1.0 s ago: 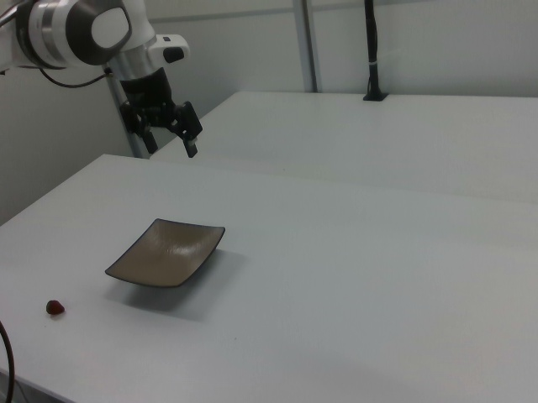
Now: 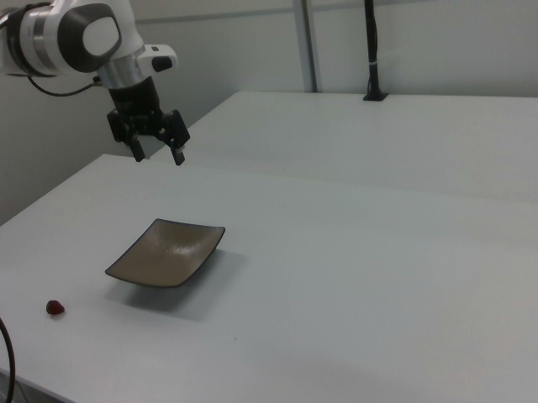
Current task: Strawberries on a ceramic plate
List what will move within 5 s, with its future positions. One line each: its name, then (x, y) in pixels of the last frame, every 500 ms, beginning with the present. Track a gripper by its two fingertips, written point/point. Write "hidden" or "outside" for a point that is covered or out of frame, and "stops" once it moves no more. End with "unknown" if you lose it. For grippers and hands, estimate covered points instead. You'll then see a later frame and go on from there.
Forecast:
red strawberry: (55, 308) (55, 308) (55, 308) (55, 308) (55, 308) (55, 308) (55, 308) (55, 307) (54, 292) (53, 277) (70, 231)
gripper: (180, 164)/(144, 161) (153, 177)/(115, 176) (103, 201)/(62, 204) (74, 240)/(29, 247) (73, 271)/(29, 279) (77, 284)/(36, 290) (70, 297)/(31, 302) (68, 304)/(34, 309) (60, 310)/(44, 312) (62, 294)/(46, 296) (71, 233)/(55, 234)

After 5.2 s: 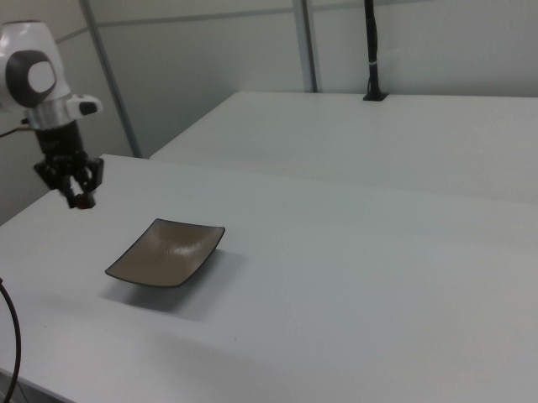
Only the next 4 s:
red strawberry: (82, 201) (115, 201) (149, 200) (157, 218) (165, 237) (171, 252) stops
gripper: (90, 208)/(75, 208) (132, 197)/(117, 196) (156, 204)/(143, 203) (173, 224)/(160, 222) (176, 250)/(163, 248) (180, 255)/(159, 252) (177, 231)/(145, 225) (169, 186)/(135, 180) (190, 175)/(157, 166)

